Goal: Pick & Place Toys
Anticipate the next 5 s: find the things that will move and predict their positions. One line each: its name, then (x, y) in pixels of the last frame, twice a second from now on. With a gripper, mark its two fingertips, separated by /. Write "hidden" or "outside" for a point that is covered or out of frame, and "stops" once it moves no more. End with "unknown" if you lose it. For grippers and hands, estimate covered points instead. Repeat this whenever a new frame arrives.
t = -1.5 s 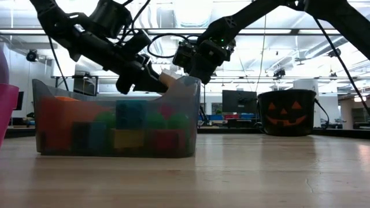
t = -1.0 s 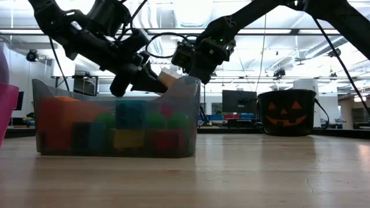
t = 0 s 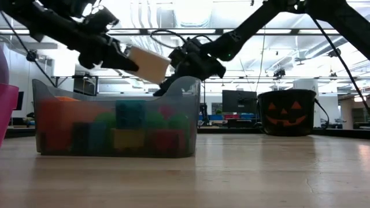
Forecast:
tan cardboard box: (147, 65) (140, 59) (132, 53) (130, 52) (130, 53) (129, 53) (124, 70) (104, 90) (97, 96) hidden hidden
robot's left gripper: (139, 68)/(138, 69) (125, 57)/(124, 57) (121, 57)/(121, 57) (122, 56)/(122, 56) (122, 55)/(122, 56) (121, 58)/(122, 58) (116, 73)/(117, 73) (97, 90)/(100, 91) (91, 97)/(95, 98) (94, 93)/(101, 94) (107, 67)/(109, 60)
robot's right gripper: (160, 86)/(155, 94) (150, 92)/(153, 96) (164, 53)/(167, 57) (218, 47)/(215, 54) (246, 35)/(241, 43) (269, 30)/(262, 38) (270, 34)/(263, 41) (269, 39)/(262, 46) stops

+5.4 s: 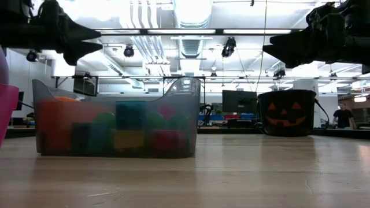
robot's left gripper: (103, 47)/(101, 36) (103, 46)/(96, 35) (96, 44)/(82, 32) (96, 47)/(82, 34) (93, 42)/(74, 28) (91, 44)/(71, 30) (91, 46)/(71, 32) (91, 48)/(72, 34) (92, 51)/(73, 36) (93, 58)/(74, 46) (93, 58)/(74, 46)
robot's right gripper: (268, 42)/(261, 49) (268, 42)/(261, 49) (268, 42)/(261, 49) (268, 42)/(261, 49) (268, 42)/(261, 49) (276, 32)/(268, 41) (290, 30)/(281, 39) (288, 52)/(281, 58) (288, 56)/(281, 62) (288, 60)/(281, 65) (287, 59)/(281, 64)

